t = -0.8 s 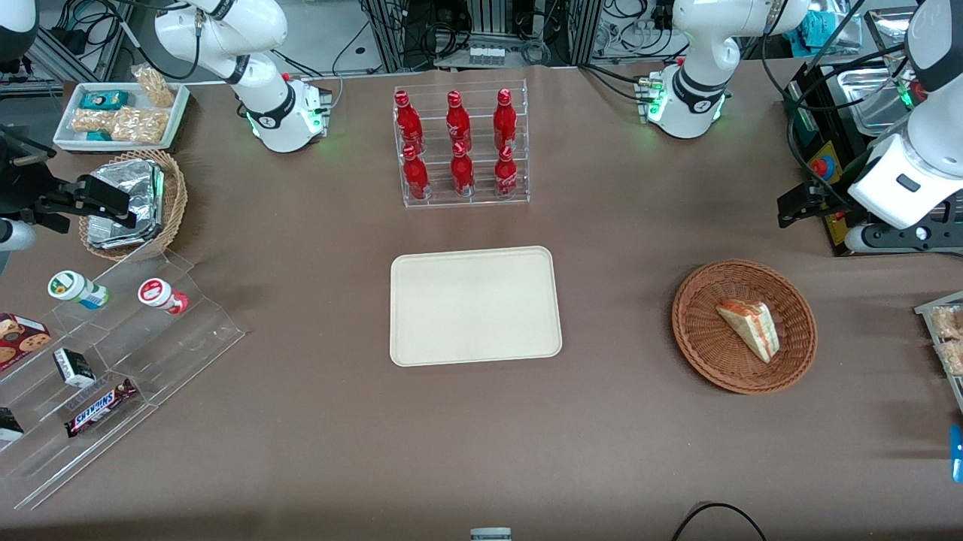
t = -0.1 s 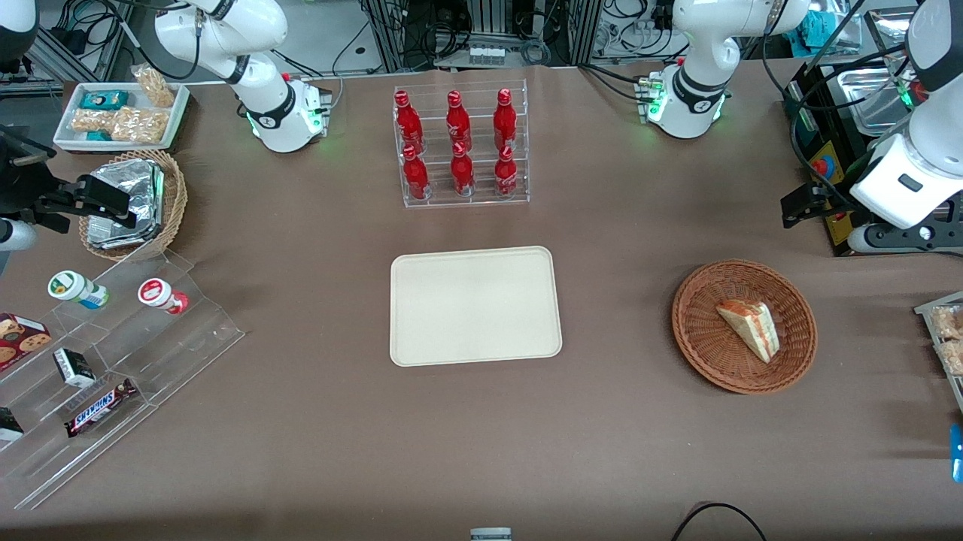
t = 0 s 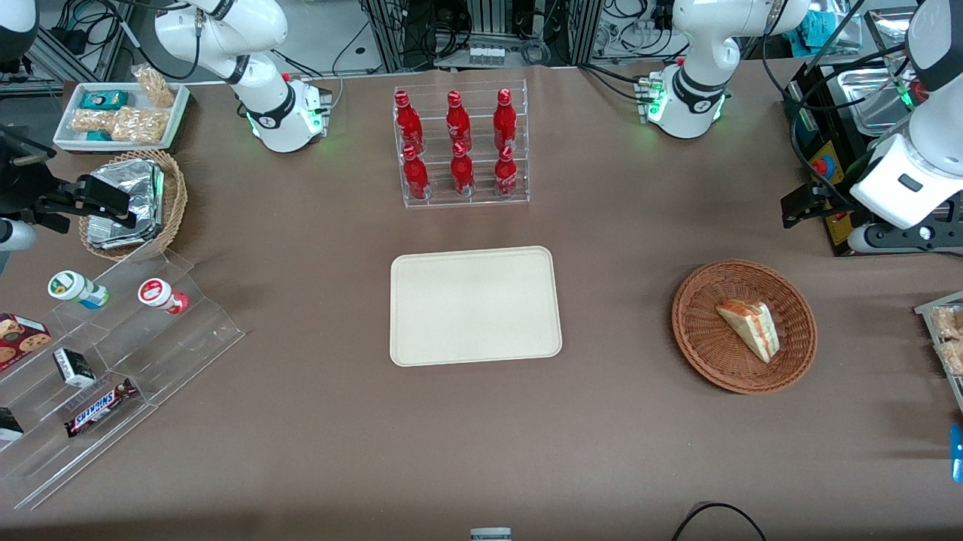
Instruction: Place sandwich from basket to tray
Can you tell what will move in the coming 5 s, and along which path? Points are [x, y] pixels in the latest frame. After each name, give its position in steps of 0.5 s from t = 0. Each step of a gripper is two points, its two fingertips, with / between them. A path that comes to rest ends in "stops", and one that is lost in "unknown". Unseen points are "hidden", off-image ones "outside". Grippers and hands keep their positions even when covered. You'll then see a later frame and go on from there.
wrapped triangular sandwich: [751, 328] [751, 328] [751, 328] [751, 328] [751, 328] [751, 328] [753, 325] [727, 322] [638, 323] [529, 316] [475, 310]
gripper: [787, 223]/[848, 222] [784, 224]/[846, 222] [773, 255]/[829, 252] [771, 301]/[821, 297] [758, 324]/[793, 300] [745, 338]/[767, 305] [739, 319]/[754, 304] [737, 313]/[745, 310] [623, 303]/[630, 302] [507, 296]/[514, 295] [465, 296]/[471, 295]

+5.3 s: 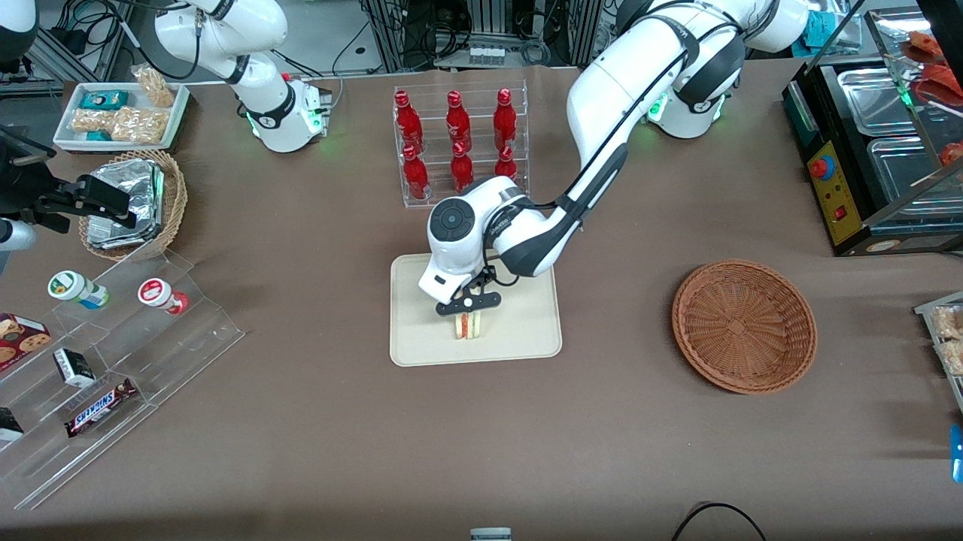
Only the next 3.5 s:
gripper: [463, 291]/[470, 290] [452, 292]/[477, 287] [447, 277]/[491, 267] [510, 279]/[556, 262] [592, 271]/[641, 259] [686, 239]/[740, 236] [771, 212]/[829, 216] [816, 206]/[880, 207]

